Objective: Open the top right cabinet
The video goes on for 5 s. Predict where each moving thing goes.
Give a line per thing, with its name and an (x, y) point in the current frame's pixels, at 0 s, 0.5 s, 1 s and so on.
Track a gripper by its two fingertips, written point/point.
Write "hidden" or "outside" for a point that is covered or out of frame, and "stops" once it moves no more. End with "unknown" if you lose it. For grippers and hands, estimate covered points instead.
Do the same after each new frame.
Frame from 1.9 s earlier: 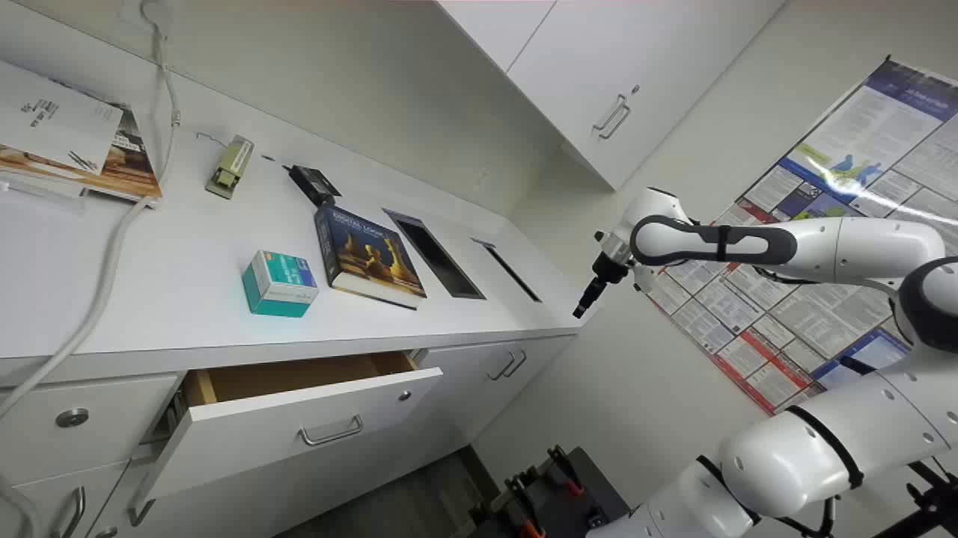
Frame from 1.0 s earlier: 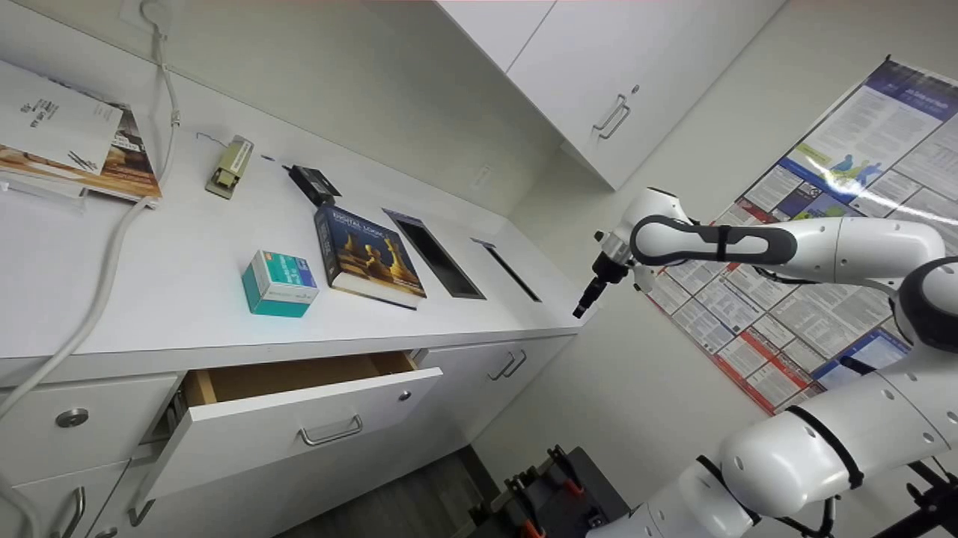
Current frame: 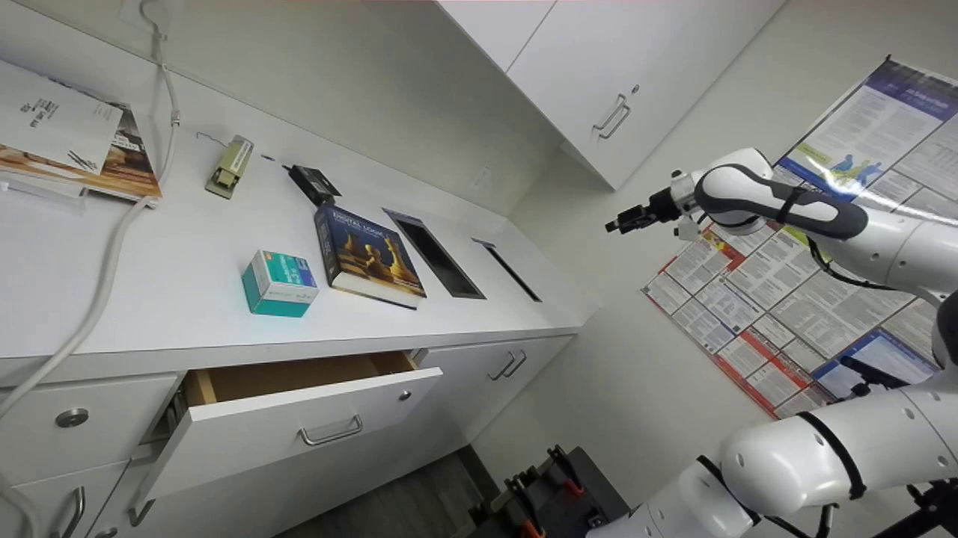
gripper: (621, 230)/(608, 229) (633, 216)/(620, 213) (637, 194)/(624, 185) (650, 158)/(640, 145) (642, 148)/(632, 136) (643, 146)/(633, 134) (643, 146)/(633, 135) (645, 146)/(634, 135) (649, 139)/(640, 127) (640, 135)/(633, 120) (634, 129)/(626, 114)

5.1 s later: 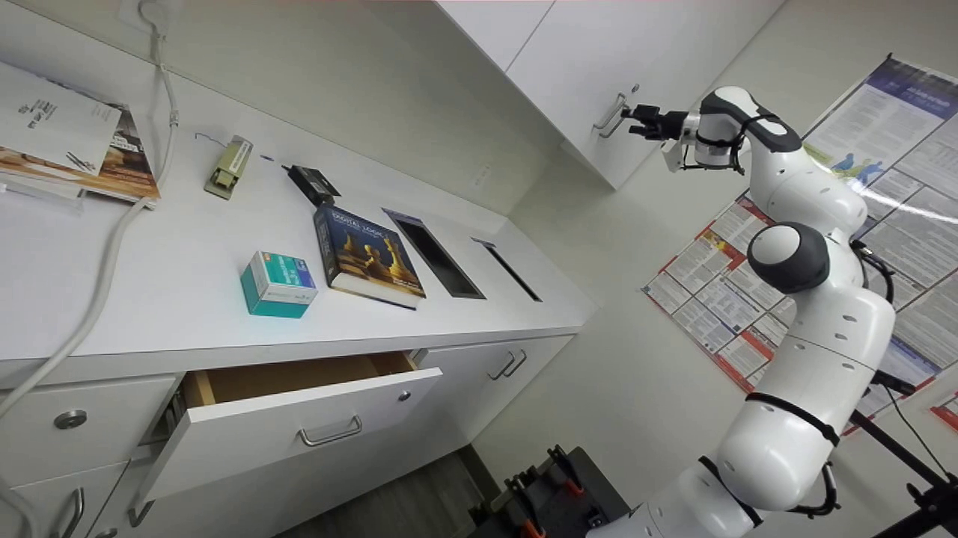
white cabinet door: (692, 64) (692, 64) (692, 64) (693, 65) (696, 66) (711, 71) (737, 78) (767, 89) stops
gripper: (631, 129)/(623, 115) (624, 126)/(619, 118) (623, 119)/(622, 118) (623, 120)/(622, 118) (631, 125)/(630, 124) (653, 142)/(653, 141) (684, 167)/(684, 166) (722, 199)/(722, 199) (722, 212)/(724, 208) (740, 205)/(743, 201) (762, 185)/(762, 182)

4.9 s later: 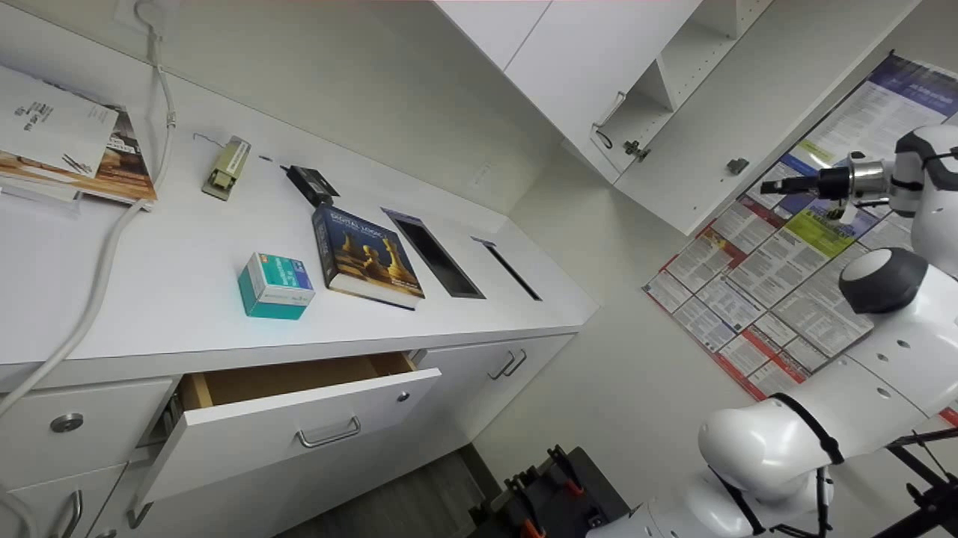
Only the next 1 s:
gripper: (761, 189)/(762, 186) (747, 153)/(737, 151) (709, 148)/(694, 148)

